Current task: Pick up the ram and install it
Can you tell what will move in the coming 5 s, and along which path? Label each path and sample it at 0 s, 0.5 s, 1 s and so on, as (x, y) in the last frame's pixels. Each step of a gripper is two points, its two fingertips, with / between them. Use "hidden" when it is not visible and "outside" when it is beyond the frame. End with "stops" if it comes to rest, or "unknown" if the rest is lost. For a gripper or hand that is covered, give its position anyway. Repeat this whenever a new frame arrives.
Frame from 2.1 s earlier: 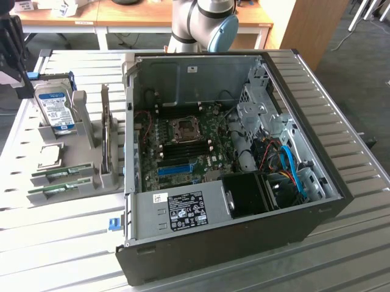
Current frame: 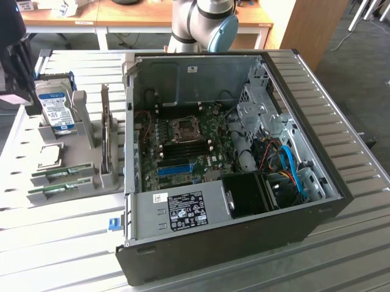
black robot gripper: (34, 113)/(36, 108) (36, 117)/(38, 112) (38, 120)/(40, 115) (39, 124)/(41, 119) (41, 126)/(43, 122) (42, 128)/(43, 123) (42, 130)/(44, 125) (43, 132)/(45, 127) (44, 134)/(46, 129) (44, 135)/(45, 131) (43, 138)/(45, 133)

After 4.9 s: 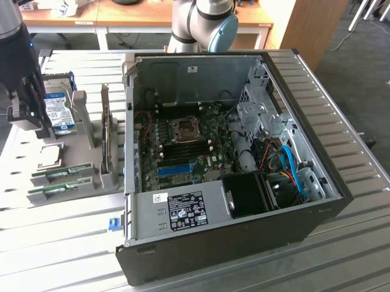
black robot gripper: (43, 137)/(45, 132) (42, 141)/(44, 136) (41, 146)/(42, 141) (39, 150)/(41, 145) (39, 152)/(41, 147) (39, 153)/(41, 148) (41, 157)/(43, 152) (43, 160)/(45, 155) (45, 164)/(46, 159) (47, 167)/(48, 163) (48, 171)/(50, 166)

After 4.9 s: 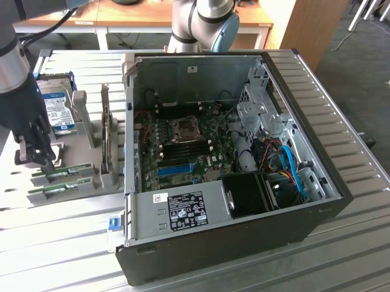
black robot gripper: (48, 170)/(49, 165) (49, 173)/(50, 168) (49, 175)/(51, 170) (49, 177)/(50, 173) (48, 179)/(50, 174) (51, 180)/(52, 175) (55, 179)/(56, 174) (59, 179)/(60, 174) (61, 178)/(63, 174) (62, 179)/(64, 174) (64, 182)/(65, 177)

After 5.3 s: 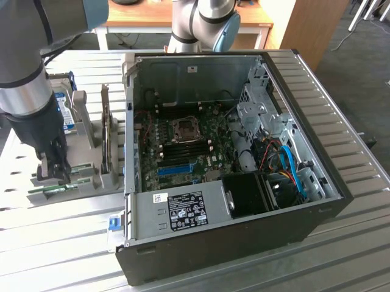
black robot gripper: (65, 183)/(66, 178) (67, 187)/(68, 182) (68, 188)/(69, 183) stops

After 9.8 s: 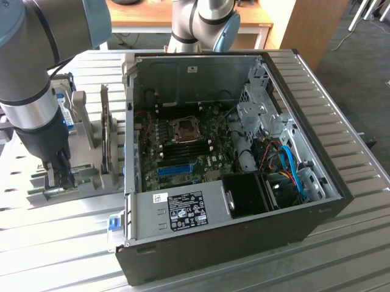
green RAM stick: (60, 188) (59, 186) (58, 185) (57, 183) (57, 182) (56, 181) (55, 178) (53, 174) (51, 170) (48, 165) (45, 160)
black robot gripper: (68, 187)/(69, 185) (67, 186)/(68, 183) (67, 184)/(67, 182) (66, 182)/(66, 180) (65, 181)/(66, 179) (65, 180)/(66, 177) (64, 177)/(64, 174) (62, 173)/(62, 171) (60, 169)/(60, 167) (57, 165)/(58, 162) (55, 160)/(55, 158)

